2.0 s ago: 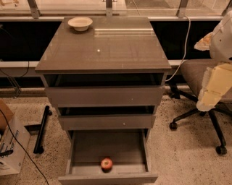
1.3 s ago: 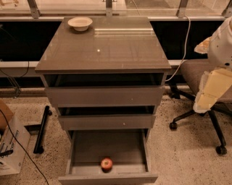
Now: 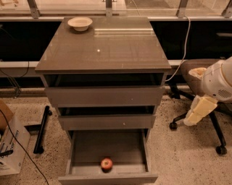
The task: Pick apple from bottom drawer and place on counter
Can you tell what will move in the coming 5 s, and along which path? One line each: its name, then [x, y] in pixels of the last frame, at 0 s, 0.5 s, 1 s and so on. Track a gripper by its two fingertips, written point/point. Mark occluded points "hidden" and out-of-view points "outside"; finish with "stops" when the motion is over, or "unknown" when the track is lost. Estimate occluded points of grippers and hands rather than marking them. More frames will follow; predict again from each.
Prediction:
robot gripper: [189, 73]/[186, 123] [185, 74]/[182, 125] [175, 81]/[172, 129] [161, 90]/[157, 136] [152, 101]/[148, 145] [147, 108]/[143, 152] [144, 109]/[140, 152] [139, 114]/[134, 155] [135, 119]/[130, 157] [132, 124]/[127, 158] [132, 126]/[125, 159]

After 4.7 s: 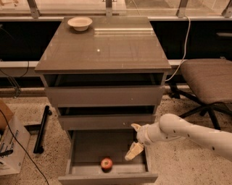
robot gripper: [132, 125]/[126, 159] [132, 126]/[125, 159] [128, 128]/[121, 159] [123, 129]/[117, 158] [121, 130]/[115, 159] [117, 133]/[111, 161] [114, 136]/[108, 163] [113, 140]/[107, 165] [112, 143]/[106, 167] [110, 147]/[103, 168] [108, 150]/[102, 168]

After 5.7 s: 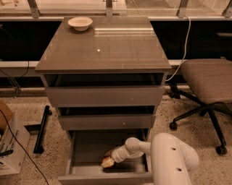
red apple: [108, 162] [110, 159] [114, 156] [120, 153] [122, 151] [123, 130] [126, 106] [125, 103] [122, 96] [115, 114] [129, 134]
robot gripper: [105, 155]/[102, 166] [106, 151]/[105, 162] [109, 148]/[108, 159] [115, 144]/[113, 155] [114, 141]/[113, 154] [114, 122]/[115, 135] [115, 100]/[116, 112] [113, 98]/[114, 109] [108, 94]/[109, 100] [102, 84]/[103, 88] [94, 69]/[96, 73]

